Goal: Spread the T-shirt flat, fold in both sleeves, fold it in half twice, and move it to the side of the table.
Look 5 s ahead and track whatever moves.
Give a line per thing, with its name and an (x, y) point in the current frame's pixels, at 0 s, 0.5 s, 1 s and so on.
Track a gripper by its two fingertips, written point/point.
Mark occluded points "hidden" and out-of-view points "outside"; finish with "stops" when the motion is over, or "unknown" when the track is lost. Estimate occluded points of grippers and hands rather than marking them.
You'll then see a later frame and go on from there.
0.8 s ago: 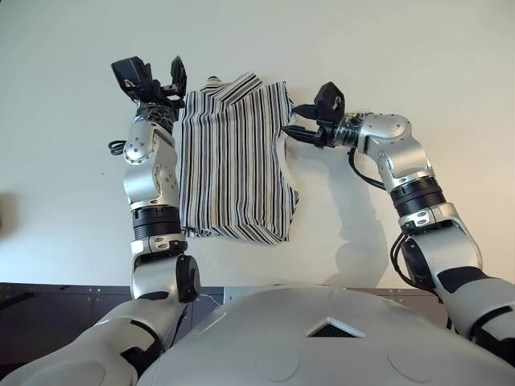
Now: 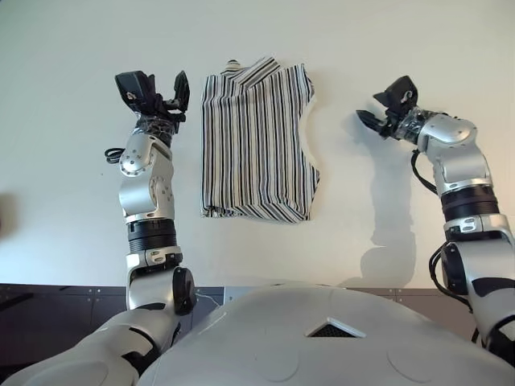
striped T-shirt: (257, 143) (266, 138) (280, 155) (271, 154) (271, 154) (271, 154) (273, 154) (276, 153) (278, 150) (295, 146) (286, 125)
left gripper: (152, 74)/(183, 70) (152, 87)/(183, 86) (175, 137)/(200, 145) (210, 179)/(213, 213) (231, 186)/(227, 220) (230, 178)/(224, 212) (230, 185)/(224, 214) (232, 202)/(228, 219) (230, 206)/(228, 213) (230, 142)/(230, 149) (233, 88)/(238, 96)
right gripper: (373, 96)/(356, 111) (302, 138)/(289, 158) (325, 173)/(316, 194) (333, 204)/(333, 225) (311, 213)/(315, 233) (299, 203)/(307, 227) (298, 202)/(308, 221) (304, 205)/(309, 212) (310, 202)/(315, 208) (348, 129)/(344, 143) (327, 92)/(318, 99)

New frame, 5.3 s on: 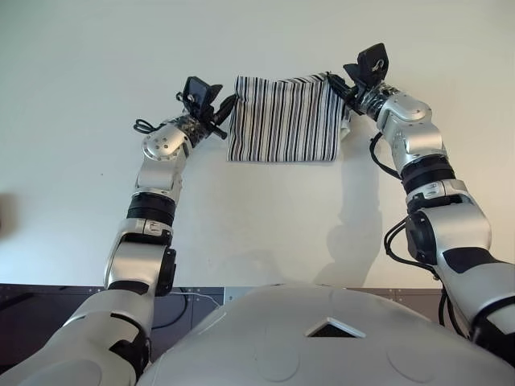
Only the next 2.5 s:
striped T-shirt: (286, 119) (286, 119) (366, 64) (401, 74) (435, 84) (470, 94)
left gripper: (232, 96)/(237, 94) (192, 80)/(207, 79) (200, 83)/(214, 80) (188, 86)/(201, 81) (176, 89)/(188, 83) (164, 92)/(175, 84)
right gripper: (332, 74)/(327, 73) (307, 80)/(294, 98) (384, 68)/(374, 71) (396, 75)/(387, 75) (409, 81)/(399, 80) (421, 87)/(412, 84)

